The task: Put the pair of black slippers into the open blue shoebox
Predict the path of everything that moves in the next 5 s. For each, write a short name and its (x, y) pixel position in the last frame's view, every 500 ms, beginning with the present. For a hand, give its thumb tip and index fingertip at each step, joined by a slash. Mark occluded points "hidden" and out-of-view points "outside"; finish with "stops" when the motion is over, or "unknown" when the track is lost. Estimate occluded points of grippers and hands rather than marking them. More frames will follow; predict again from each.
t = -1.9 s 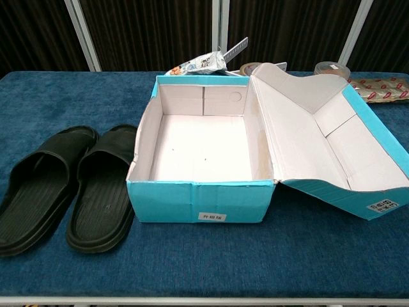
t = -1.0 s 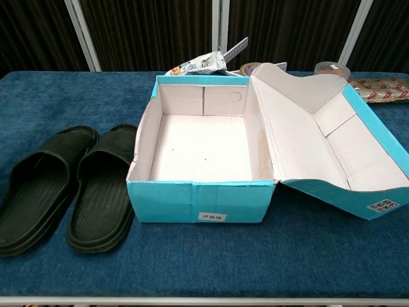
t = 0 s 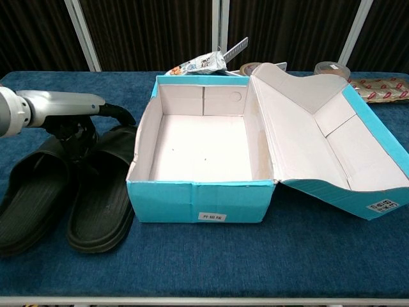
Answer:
black slipper: (104, 189) (104, 192) (83, 198) (73, 151) (129, 101) (192, 92) (223, 100) (233, 115) (236, 136) (231, 147) (238, 141)
black slipper: (42, 189) (40, 190) (33, 190) stops
five-fingered robot hand: (98, 174)/(134, 125) (102, 174)/(138, 137) (97, 162)/(123, 140) (81, 113)/(106, 89) (134, 63)/(145, 40) (192, 56)/(196, 35) (217, 68)/(221, 43) (225, 86)/(228, 60) (228, 110)/(231, 88) (224, 125)/(228, 103) (236, 119)/(233, 56)

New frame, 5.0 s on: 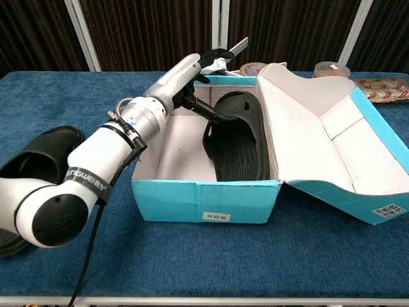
black slipper: (33, 190) (33, 190) (33, 190) (33, 190) (30, 195) (22, 181) (50, 103) (134, 77) (180, 84) (190, 113) (188, 135)
five-fingered robot hand: (236, 119)/(233, 56) (204, 103)/(223, 29) (87, 137)/(118, 79) (37, 163)/(74, 116) (31, 169)/(63, 133) (22, 148)/(48, 127) (48, 62)/(61, 42) (132, 36)/(131, 16) (172, 47)/(173, 22) (181, 82)/(182, 58) (180, 106)/(179, 87)

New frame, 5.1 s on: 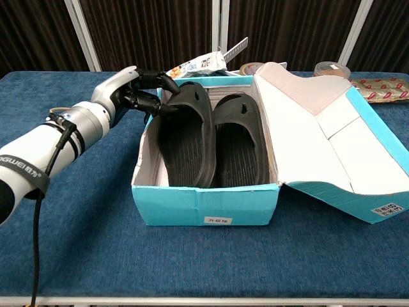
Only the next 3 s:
five-fingered robot hand: (180, 111)/(178, 92) (184, 124)/(183, 78) (184, 129)/(193, 79) (183, 127)/(207, 102) (180, 140)/(204, 116) (154, 100)/(177, 75) outside

